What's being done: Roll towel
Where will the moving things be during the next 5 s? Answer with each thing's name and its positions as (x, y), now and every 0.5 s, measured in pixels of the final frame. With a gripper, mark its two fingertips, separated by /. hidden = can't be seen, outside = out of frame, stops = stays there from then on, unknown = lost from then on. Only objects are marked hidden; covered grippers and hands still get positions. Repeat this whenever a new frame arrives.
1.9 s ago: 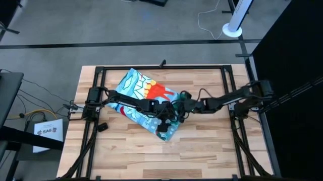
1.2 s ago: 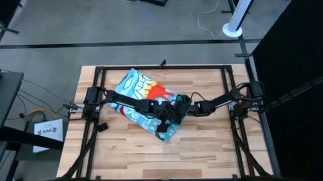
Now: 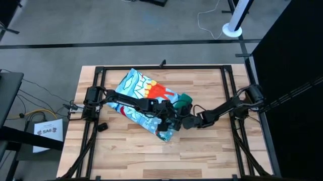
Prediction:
left gripper: (172, 124)/(176, 112) (171, 123)/(176, 111) (167, 119)/(171, 107) (160, 113)/(164, 101) (158, 112)/(163, 100) (158, 112)/(163, 100) (164, 120)/(165, 107) (172, 131)/(174, 118) (175, 133)/(176, 120) (174, 132)/(176, 120) (169, 128)/(171, 115)

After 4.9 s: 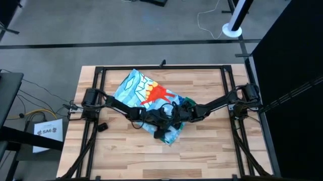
left gripper: (171, 131)/(173, 118) (164, 116)/(165, 104) (160, 112)/(161, 100) (160, 112)/(161, 100) (158, 115)/(159, 103) (160, 126)/(160, 113) (171, 139)/(172, 126) (171, 149)/(173, 136) (172, 147)/(173, 134) (167, 158)/(170, 146) (172, 145)/(172, 134)

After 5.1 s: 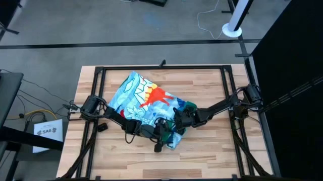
colorful dinosaur towel: (152, 109) (153, 109) (154, 109) (155, 109) (160, 109) stops
left gripper: (173, 142)/(173, 131) (174, 142)/(174, 134) (176, 142)/(176, 137) (178, 142)/(178, 139) (178, 143)/(178, 140) (178, 143)/(178, 140) (178, 143)/(178, 140) (177, 141)/(177, 137) (174, 136)/(177, 131) (171, 132)/(176, 125) (172, 128)/(178, 121)
right gripper: (172, 124)/(176, 113) (173, 124)/(177, 113) (175, 123)/(178, 113) (177, 123)/(180, 113) (184, 113)/(185, 102) (190, 109)/(190, 100) (192, 108)/(192, 99) (191, 109)/(191, 100) (189, 119)/(188, 109) (187, 129)/(185, 118) (186, 135)/(183, 124)

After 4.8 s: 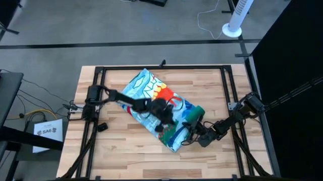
colorful dinosaur towel: (160, 109) (160, 110) (160, 110) (160, 110) (160, 110) (160, 107) (160, 105) (158, 104) (157, 103) (155, 101) (152, 100)
left gripper: (170, 129)/(176, 121) (175, 128)/(181, 121) (180, 127)/(186, 121) (183, 128)/(189, 122) (185, 128)/(189, 122) (185, 123)/(188, 117) (184, 120)/(187, 114) (181, 119)/(185, 113) (178, 118)/(182, 112) (174, 116)/(178, 109) (170, 113)/(174, 106)
right gripper: (186, 135)/(183, 124) (186, 135)/(183, 124) (187, 135)/(184, 125) (188, 136)/(185, 126) (190, 138)/(187, 127) (191, 139)/(190, 127) (188, 137)/(190, 126) (185, 134)/(187, 123) (182, 132)/(184, 121) (179, 128)/(181, 117) (175, 121)/(178, 111)

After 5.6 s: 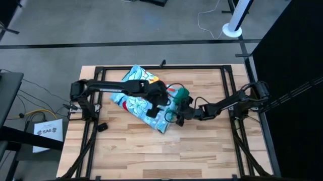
colorful dinosaur towel: (149, 99) (148, 98) (147, 97) (147, 97) (148, 97) (150, 97) (153, 97) (157, 101) stops
left gripper: (164, 110)/(169, 101) (162, 117)/(165, 106) (159, 120)/(160, 112) (160, 121)/(161, 114) (163, 121)/(164, 114) (163, 121)/(164, 114) (171, 119)/(171, 112) (177, 122)/(177, 116) (174, 121)/(175, 113) (176, 113)/(177, 105) (179, 108)/(180, 101)
right gripper: (171, 114)/(175, 104) (166, 112)/(170, 101) (164, 108)/(168, 98) (164, 103)/(168, 93) (171, 96)/(173, 87) (177, 90)/(179, 82) (172, 105)/(174, 95) (177, 107)/(179, 98) (177, 108)/(179, 102) (177, 108)/(179, 103) (180, 108)/(181, 103)

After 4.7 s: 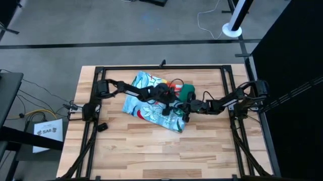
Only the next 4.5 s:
colorful dinosaur towel: (159, 102) (159, 102) (158, 101) (157, 100) (156, 100) (153, 101) (146, 100) (140, 98) (135, 96) (133, 95)
left gripper: (178, 108)/(180, 101) (179, 109)/(181, 101) (178, 108)/(179, 101) (175, 108)/(177, 100) (172, 108)/(175, 100) (169, 108)/(172, 100) (162, 107)/(165, 99) (147, 105)/(150, 97) (144, 109)/(146, 101) (142, 114)/(144, 106)
right gripper: (177, 108)/(179, 103) (182, 107)/(183, 103) (182, 109)/(184, 102) (182, 111)/(184, 102) (180, 111)/(182, 101) (176, 110)/(179, 100) (170, 109)/(173, 99) (161, 105)/(164, 96) (151, 103)/(155, 93) (144, 102)/(149, 92)

